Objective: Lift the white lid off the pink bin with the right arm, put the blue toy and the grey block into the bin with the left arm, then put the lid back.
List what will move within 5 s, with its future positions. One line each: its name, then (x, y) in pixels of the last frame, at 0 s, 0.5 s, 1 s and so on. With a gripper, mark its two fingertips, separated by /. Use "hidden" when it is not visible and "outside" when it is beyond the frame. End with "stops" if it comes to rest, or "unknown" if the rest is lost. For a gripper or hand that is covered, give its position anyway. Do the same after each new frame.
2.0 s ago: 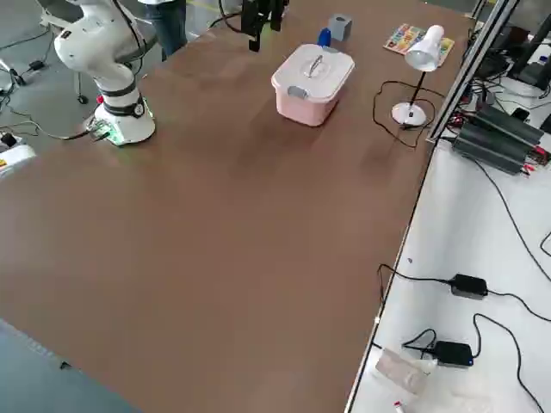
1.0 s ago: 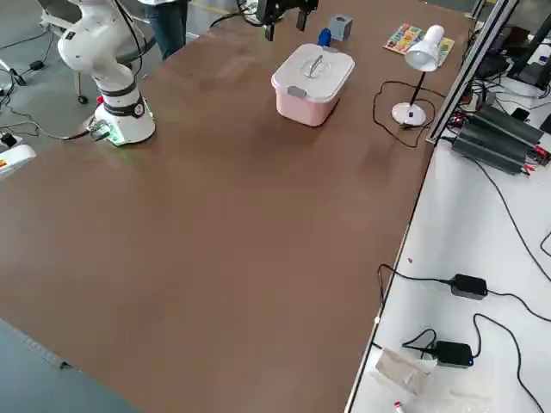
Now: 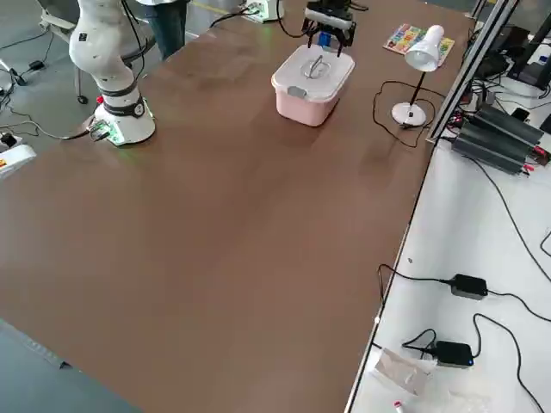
white lid with grey handle: (313, 71) (313, 71) (313, 71) (313, 71) (312, 70) (312, 70) (310, 72) (307, 75) (305, 77) (303, 80) (300, 83)
blue toy: (325, 39) hidden hidden hidden hidden hidden hidden hidden (357, 6) hidden hidden
robot's left gripper: outside (339, 20)/(345, 12) (330, 30)/(337, 21) (326, 37)/(333, 29) (324, 40)/(330, 31) (321, 43)/(326, 36) (329, 38)/(332, 33) (360, 10)/(361, 4) (351, 11)/(350, 6) (326, 46)/(325, 40) (325, 53)/(324, 44)
robot's right gripper: (310, 47)/(337, 54) (311, 52)/(334, 62) (309, 58)/(330, 67) (310, 60)/(324, 66) (315, 62)/(316, 63) (315, 62)/(317, 63) (316, 55)/(318, 55) (318, 51)/(320, 52) (308, 66)/(310, 68) (305, 69)/(307, 70) (305, 69)/(307, 70)

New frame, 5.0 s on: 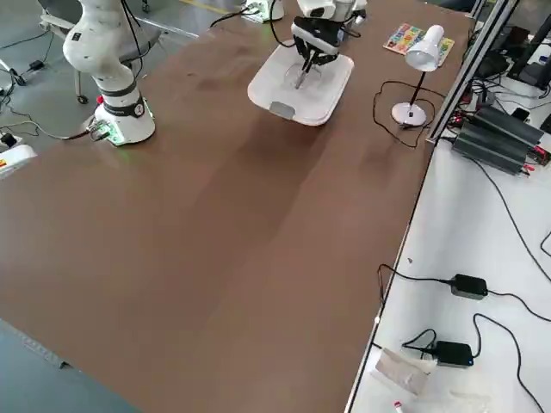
grey block: (340, 27) (340, 27) (340, 27) (340, 27) (340, 27) (340, 27) (340, 27) hidden hidden (354, 3) hidden
robot's left gripper: (325, 53)/(324, 44) (357, 32)/(353, 20) (369, 4)/outside (358, 8)/outside (341, 16)/(347, 9) (333, 27)/(338, 22) (335, 26)/(338, 24) (351, 9)/(352, 7) outside (347, 11)/(346, 8) (334, 36)/(333, 33)

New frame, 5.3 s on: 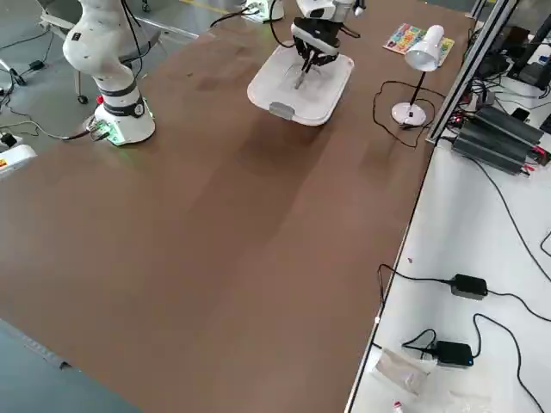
white lid with grey handle: (300, 83) (306, 76) (312, 69) (315, 66) (316, 67) (316, 69) stops
robot's left gripper: (326, 49)/(325, 45) (354, 37)/(349, 29) outside outside outside outside outside outside stops
robot's right gripper: (304, 70)/(306, 71) (305, 69)/(306, 70) (313, 58)/(315, 59) (320, 58)/(322, 59) (322, 57)/(324, 58) (319, 59)/(320, 60) (316, 61)/(318, 62) stops

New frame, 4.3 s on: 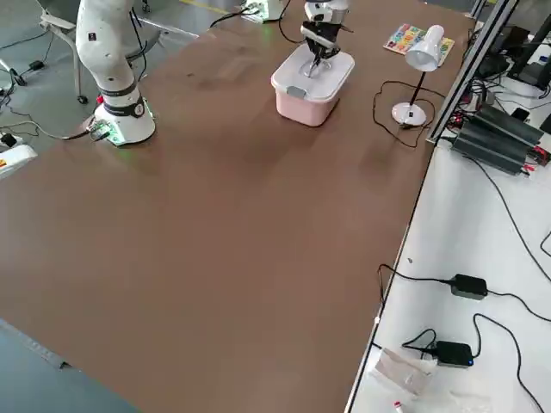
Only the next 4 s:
robot's right gripper: (316, 63)/(318, 64) (316, 63)/(318, 64) (311, 62)/(322, 68) (309, 57)/(329, 68) (308, 43)/(332, 51) (297, 36)/(324, 39) (274, 45)/(301, 38) (245, 52)/(271, 37) (239, 48)/(262, 30)

